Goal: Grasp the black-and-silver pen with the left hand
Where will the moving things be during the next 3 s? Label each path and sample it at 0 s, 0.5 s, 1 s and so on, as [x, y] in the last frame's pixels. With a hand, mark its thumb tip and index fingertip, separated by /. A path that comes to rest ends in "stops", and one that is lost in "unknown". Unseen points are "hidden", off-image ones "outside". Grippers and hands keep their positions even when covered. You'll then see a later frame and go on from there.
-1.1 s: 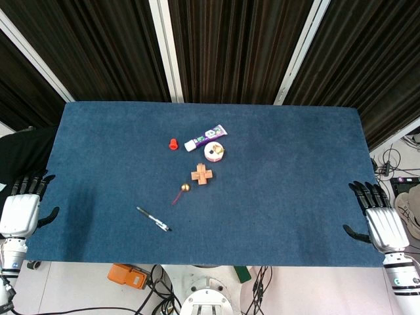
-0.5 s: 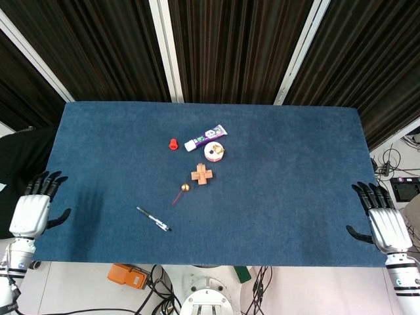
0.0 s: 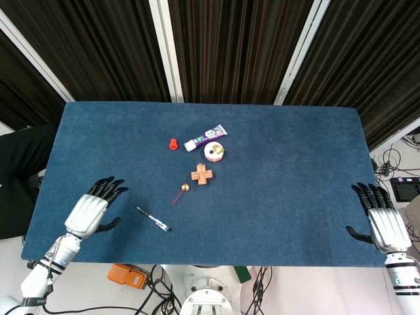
left robot hand: [119, 219]/[128, 189] [147, 229]/[159, 206] [156, 227]/[165, 211] [154, 221]/[158, 211] [151, 220]/[154, 214] [149, 220]/[153, 216] [150, 220]/[152, 218]

